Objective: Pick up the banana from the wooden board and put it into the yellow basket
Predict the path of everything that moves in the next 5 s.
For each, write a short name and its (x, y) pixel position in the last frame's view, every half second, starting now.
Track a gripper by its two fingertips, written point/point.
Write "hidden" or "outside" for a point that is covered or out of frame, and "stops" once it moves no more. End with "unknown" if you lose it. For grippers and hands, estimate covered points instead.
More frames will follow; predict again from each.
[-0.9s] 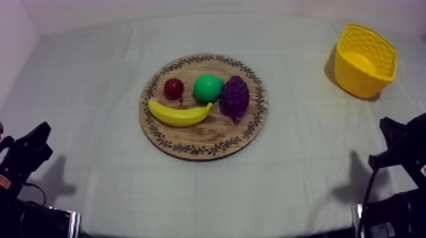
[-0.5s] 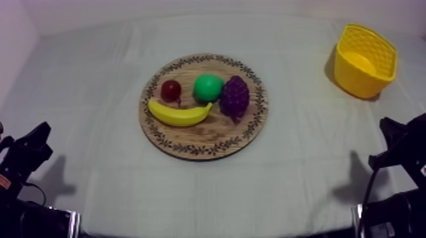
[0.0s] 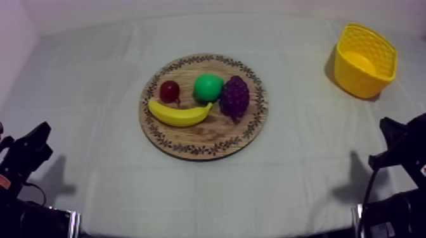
robot's right gripper: (383, 121)/(383, 121) (382, 119)/(382, 118) (412, 68)/(413, 68) outside (279, 27)/(280, 25) (241, 73)/(241, 69) (213, 91)/(213, 84) (198, 102)/(198, 59) (181, 115)/(182, 72) (175, 127)/(176, 92) (176, 124)/(177, 110)

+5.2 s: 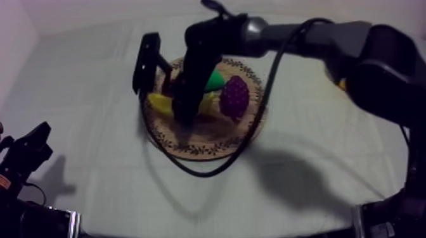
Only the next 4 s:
yellow banana: (182, 105) hidden hidden hidden (366, 49) (367, 58) (368, 67) stops
green toy fruit: (210, 80) (206, 81) (206, 89) (204, 88) stops
robot's right gripper: (180, 117)/(181, 103) (218, 6)/outside outside outside (355, 27)/(367, 26) (360, 27)/(381, 27) (380, 16)/(392, 16) (425, 44)/(425, 44) (420, 81)/(420, 81)

